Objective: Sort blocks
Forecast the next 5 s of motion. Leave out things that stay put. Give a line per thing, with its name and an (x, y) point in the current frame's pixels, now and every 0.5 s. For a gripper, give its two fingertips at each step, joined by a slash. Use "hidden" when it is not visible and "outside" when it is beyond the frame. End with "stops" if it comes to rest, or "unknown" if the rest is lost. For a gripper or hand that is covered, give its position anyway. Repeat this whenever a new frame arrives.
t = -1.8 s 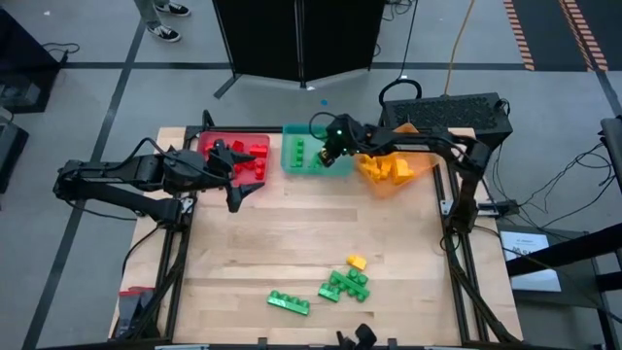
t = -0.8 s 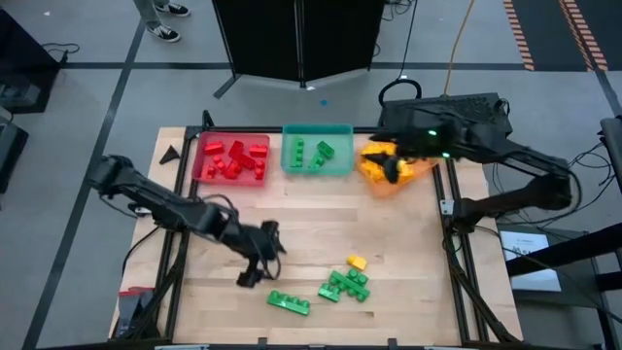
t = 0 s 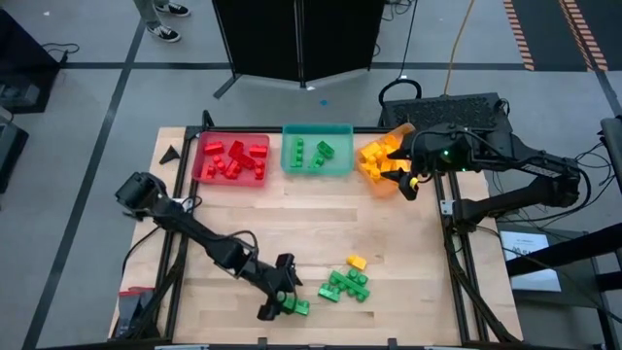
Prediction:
long green block: (289, 302) (289, 302) (289, 301) (293, 269) (302, 188) (307, 150) (309, 153) stops
robot's left gripper: (302, 286)/(294, 312) (298, 291)/(293, 318) (295, 292)/(292, 311) (299, 276)/(300, 288) (306, 176)/(312, 185) (306, 139)/(312, 145) (298, 135)/(310, 144) (340, 177)/(339, 196) (338, 234)/(332, 253) (344, 260)/(336, 279) (345, 268)/(337, 286)
robot's right gripper: (383, 174)/(389, 158) (384, 174)/(389, 158) (384, 174)/(389, 158) (383, 173)/(389, 157) (394, 162)/(399, 147) (406, 159)/(411, 143) (408, 160)/(412, 144) (414, 164)/(417, 148) (417, 166)/(420, 150) (418, 169)/(421, 153) (419, 171)/(422, 155)

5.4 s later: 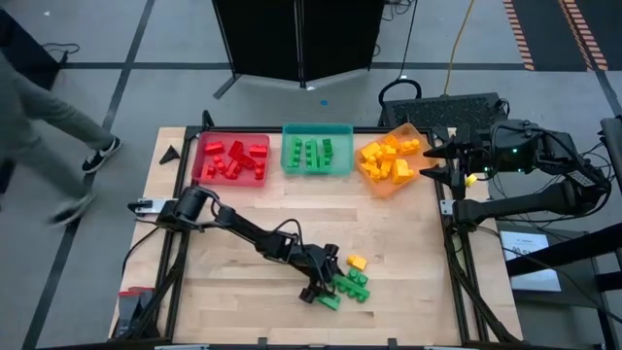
long green block: (350, 286) (350, 280) (352, 275) (347, 197) (327, 134) (310, 138) (304, 147) stops
short green block: (358, 277) (361, 273) (361, 272) (361, 272) (361, 272) (361, 272) (361, 272) (361, 272) (361, 272) (361, 272) (361, 263)
short green block: (329, 300) (340, 307) stops
robot's left gripper: (342, 277)/(334, 294) (340, 273)/(337, 284) (344, 269)/(341, 279) (340, 190)/(343, 201) (323, 141)/(331, 145) (304, 147)/(313, 149) (298, 152)/(308, 153) (310, 161)/(326, 167) (356, 225)/(356, 246) (368, 261)/(365, 282) (357, 243)/(359, 262)

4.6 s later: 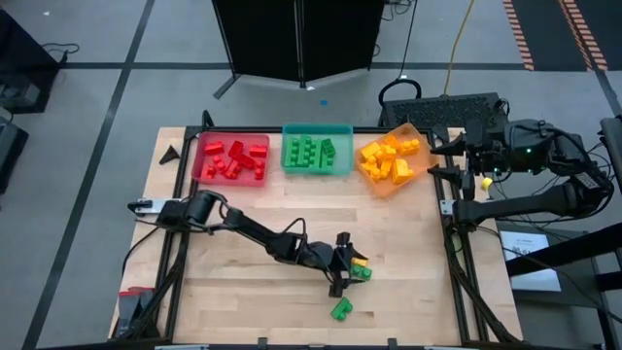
short green block: (361, 272) (361, 261) (361, 249) (361, 247) (361, 246) (362, 243) (362, 243) (360, 250) (357, 259) (357, 261) (361, 232)
yellow block: (358, 261) (359, 249) (360, 237) stops
robot's left gripper: (367, 262)/(365, 283) (357, 239)/(359, 258) (363, 213)/(367, 232) (368, 247)/(363, 267) (363, 238)/(362, 257) (363, 243)/(362, 262) (365, 236)/(363, 255) (362, 247)/(361, 266) (363, 247)/(360, 266) (359, 255)/(355, 271) (362, 252)/(362, 261)

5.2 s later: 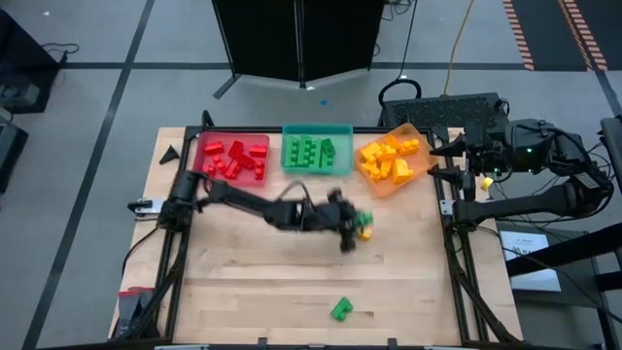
short green block: (363, 219) (328, 149) (324, 145) (321, 149) stops
yellow block: (362, 232) (362, 232) (362, 232) (362, 232) (362, 232) (362, 232) (367, 218) (375, 196) (382, 174) (386, 173) (388, 181)
robot's left gripper: (366, 220)/(368, 228) (331, 140)/(337, 144) (321, 138)/(333, 149) (354, 176)/(356, 196) (366, 208)/(365, 229) (363, 226)/(362, 246) (366, 228)/(367, 235) (387, 198)/(389, 206) (382, 156)/(386, 162) (393, 163)/(397, 168) (388, 165)/(396, 177)

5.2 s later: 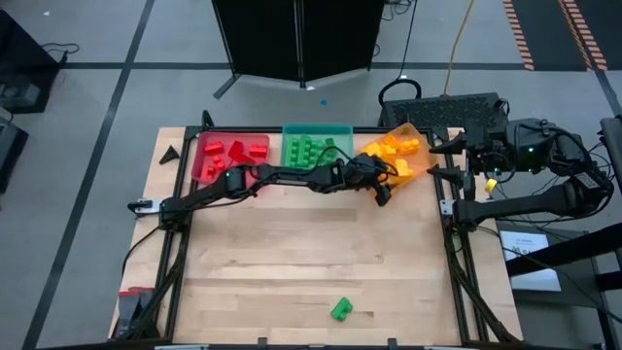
short green block: (341, 309) (341, 309) (341, 309) (341, 309) (341, 309) (341, 309) (345, 307) (342, 302) (334, 248) (324, 168) (336, 146)
robot's left gripper: (389, 168)/(398, 183) (378, 240)/(371, 258) (352, 250)/(355, 271) (333, 285)/(346, 305) (346, 283)/(358, 301) (340, 300)/(351, 319) (343, 297)/(353, 311) (342, 295)/(348, 302) (341, 257)/(347, 264) (325, 167)/(332, 173) (340, 149)/(347, 153)
robot's right gripper: (427, 170)/(428, 152) (427, 172)/(429, 154) (428, 174)/(429, 156) (428, 178)/(429, 160) (431, 183)/(432, 167) (431, 184)/(432, 167) (432, 185)/(432, 168) (432, 185)/(433, 168) (430, 182)/(431, 165) stops

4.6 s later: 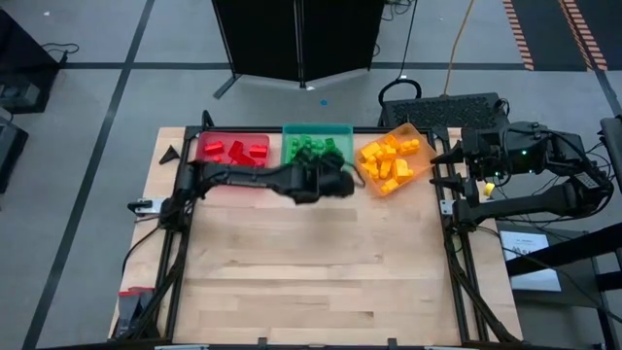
short green block: (323, 153) (339, 145) (340, 146) (341, 152) stops
robot's left gripper: (328, 158)/(335, 163) (343, 144)/(350, 147) (339, 145)/(347, 148) (344, 147)/(359, 152) (289, 106)/(301, 125) (224, 145)/(225, 170) (219, 173)/(215, 194) (221, 187)/(213, 207) (231, 197)/(224, 216) (241, 205)/(237, 222) (240, 199)/(239, 215)
robot's right gripper: (429, 181)/(430, 163) (429, 181)/(430, 163) (429, 182)/(429, 163) (432, 181)/(432, 162) (505, 153)/(508, 135) (510, 181)/(506, 163) (448, 196)/(441, 179) (427, 203)/(418, 187) (419, 221)/(407, 205) (399, 216)/(393, 202) (392, 214)/(389, 201)

